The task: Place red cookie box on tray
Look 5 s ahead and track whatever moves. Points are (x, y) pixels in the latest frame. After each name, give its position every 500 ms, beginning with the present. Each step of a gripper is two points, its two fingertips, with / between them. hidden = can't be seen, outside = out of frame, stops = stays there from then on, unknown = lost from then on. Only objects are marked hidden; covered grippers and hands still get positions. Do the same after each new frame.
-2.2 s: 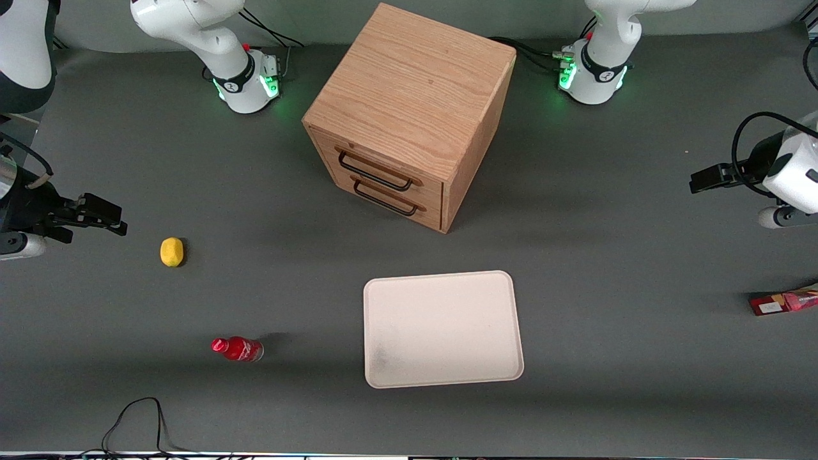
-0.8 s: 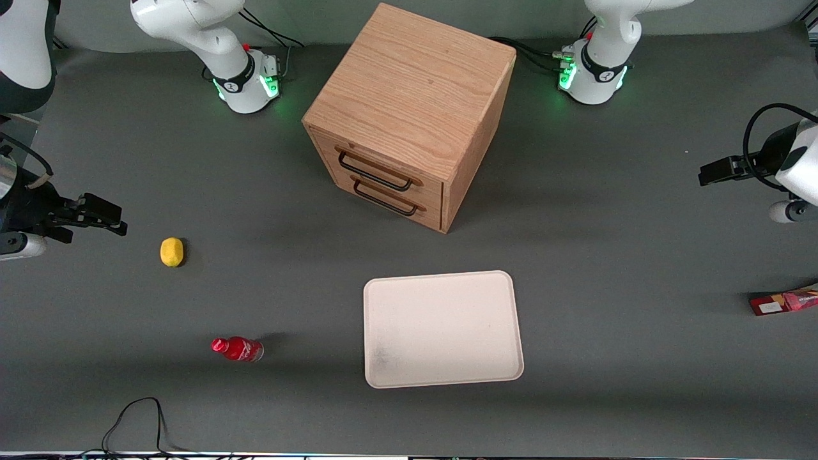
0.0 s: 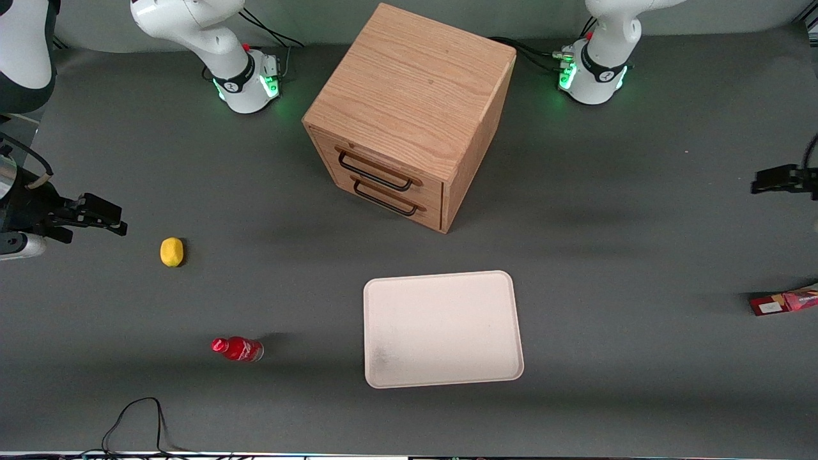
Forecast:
red cookie box: (792, 300) (792, 300) (792, 300) (792, 300) (792, 300) (792, 300) (792, 300) (792, 300) (796, 298) (806, 296) (806, 273)

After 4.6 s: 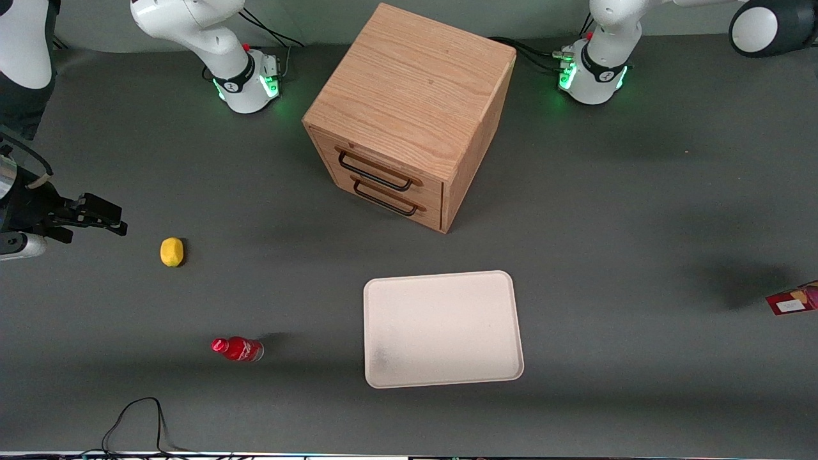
red cookie box: (808, 295) (806, 266) (800, 238) (743, 218) (663, 222) (576, 271) (528, 313) (507, 331) (504, 331) stops
right gripper: outside outside outside outside (653, 208)/(657, 202) (556, 256)/(564, 252) (508, 298)/(518, 294) (487, 317)/(500, 313) stops

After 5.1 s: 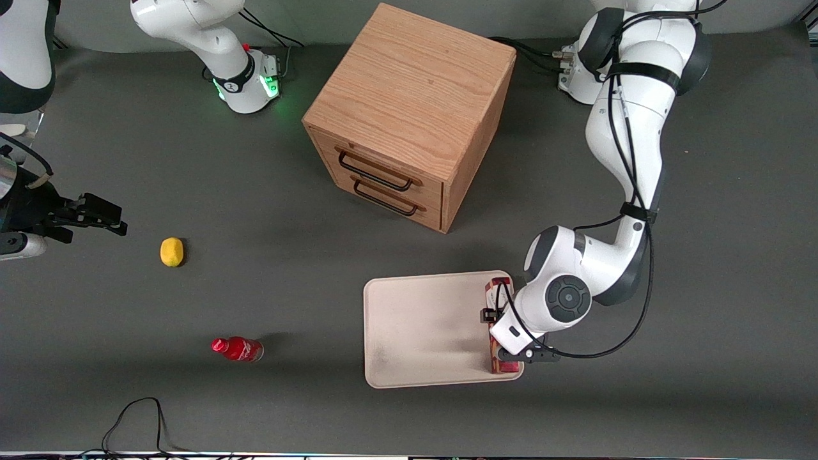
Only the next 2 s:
right gripper: (481, 316)/(500, 312) (506, 307)/(519, 302) (544, 289)/(552, 282) (603, 255)/(609, 247) (661, 221)/(665, 211)

